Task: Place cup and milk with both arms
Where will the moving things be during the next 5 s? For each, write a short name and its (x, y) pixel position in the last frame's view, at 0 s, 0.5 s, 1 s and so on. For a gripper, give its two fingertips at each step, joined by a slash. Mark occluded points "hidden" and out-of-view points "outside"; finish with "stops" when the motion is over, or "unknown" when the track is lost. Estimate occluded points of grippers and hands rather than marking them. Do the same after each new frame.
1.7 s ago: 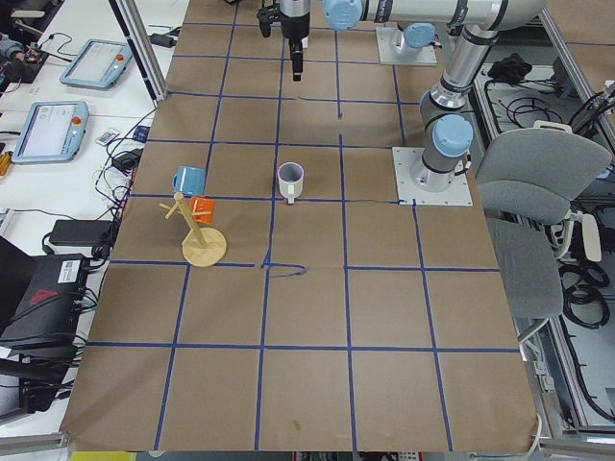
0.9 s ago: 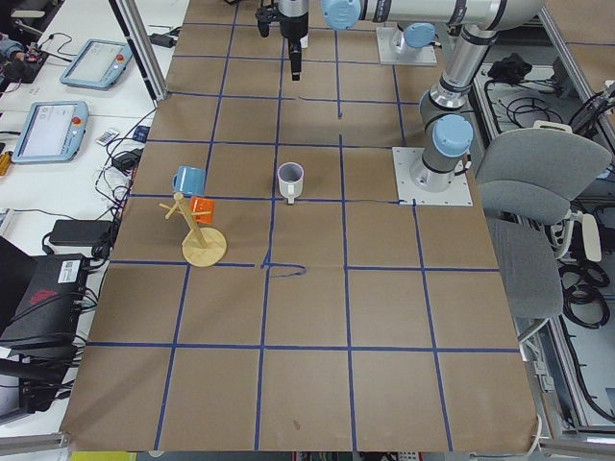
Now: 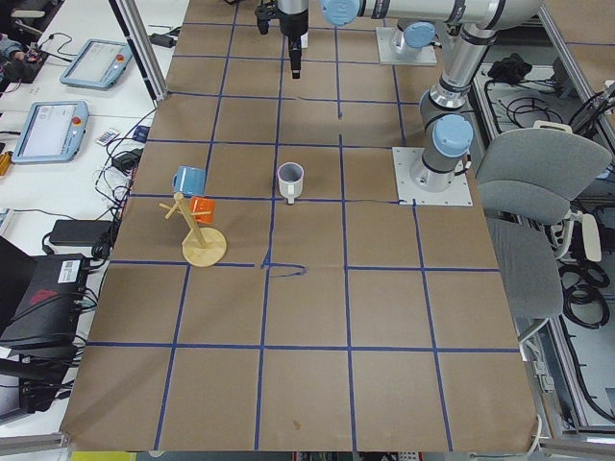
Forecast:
white mug: (290, 181) (290, 181) (290, 181) (290, 181) (290, 181) (290, 181) (291, 181) (290, 173) (288, 151) (287, 124) (286, 94)
right gripper: (296, 78)/(296, 72) (296, 79)/(296, 74) (297, 81)/(297, 75) (295, 106)/(295, 100) (292, 141)/(292, 135) (290, 164)/(290, 158) (291, 167)/(291, 161) (290, 160)/(290, 156) (288, 139)/(288, 135) (287, 112)/(287, 108) (286, 83)/(286, 79)

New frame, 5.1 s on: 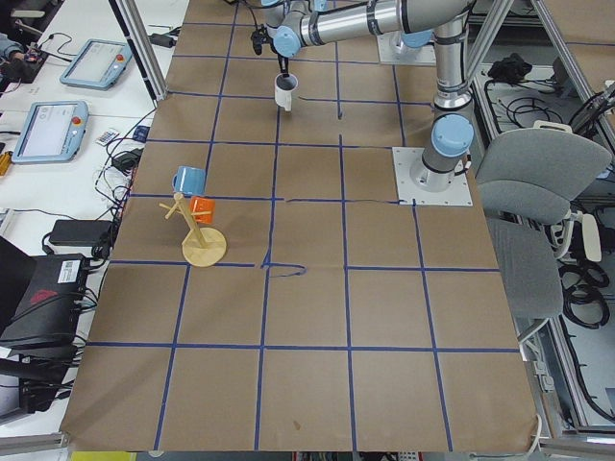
blue and white milk carton: (297, 24) (297, 24) (297, 24) (297, 24) (297, 24) (296, 23) (296, 23) (290, 27) (283, 40) (278, 48) (276, 54)
right gripper: (285, 80)/(285, 76) (283, 78)/(283, 74) (281, 77)/(281, 72) (278, 75)/(278, 69) (278, 68)/(278, 63) (282, 69)/(282, 63) stops

